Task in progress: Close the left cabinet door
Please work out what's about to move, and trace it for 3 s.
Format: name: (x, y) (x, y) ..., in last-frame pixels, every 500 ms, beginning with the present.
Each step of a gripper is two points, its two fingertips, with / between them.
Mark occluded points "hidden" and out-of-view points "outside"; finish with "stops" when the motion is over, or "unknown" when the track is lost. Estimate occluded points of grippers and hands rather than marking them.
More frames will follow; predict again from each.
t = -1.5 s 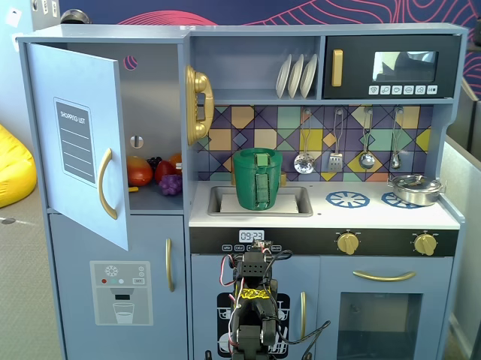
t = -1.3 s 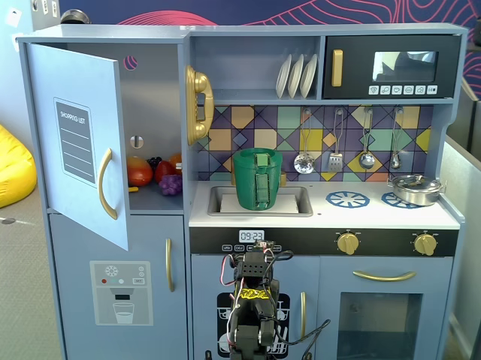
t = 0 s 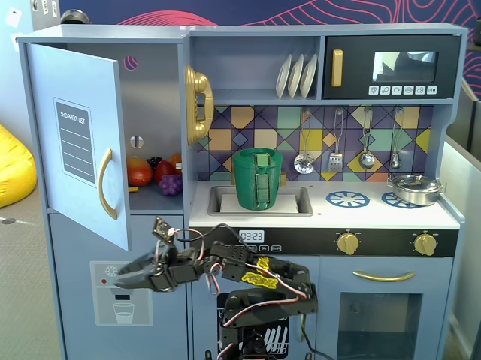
blue cabinet door with shopping list: (78, 141) (78, 141) (83, 141) (106, 130) stops
black robot gripper: (118, 273)/(113, 283) (78, 256)/(74, 268) (76, 236)/(74, 248) (145, 193)/(138, 202) (184, 205)/(179, 214) (242, 236)/(241, 246) (251, 254)/(250, 265)

